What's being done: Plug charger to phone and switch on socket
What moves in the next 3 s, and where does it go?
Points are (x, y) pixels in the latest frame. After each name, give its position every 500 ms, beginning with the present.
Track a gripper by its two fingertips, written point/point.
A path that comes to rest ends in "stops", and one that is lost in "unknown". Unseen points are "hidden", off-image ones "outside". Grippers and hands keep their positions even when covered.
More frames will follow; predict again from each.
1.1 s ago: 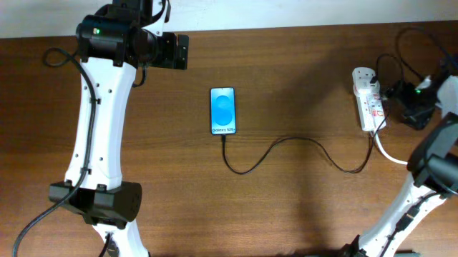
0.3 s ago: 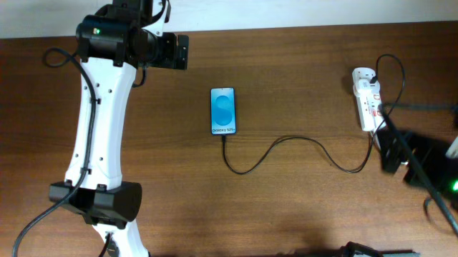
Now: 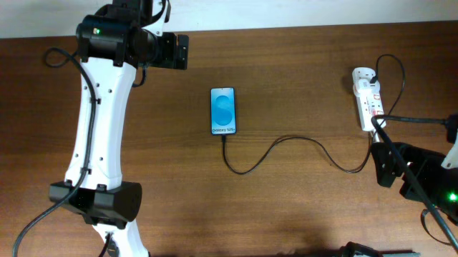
robot's left gripper: (143, 54)/(182, 56) (142, 53)/(182, 56) (142, 53)/(182, 56) (142, 53)/(182, 56) (142, 59)/(181, 62) (125, 119)/(166, 125) (117, 160)/(157, 160)
robot's right gripper: (372, 147)/(418, 158) (333, 148)/(375, 141) (318, 154)/(355, 149) stops

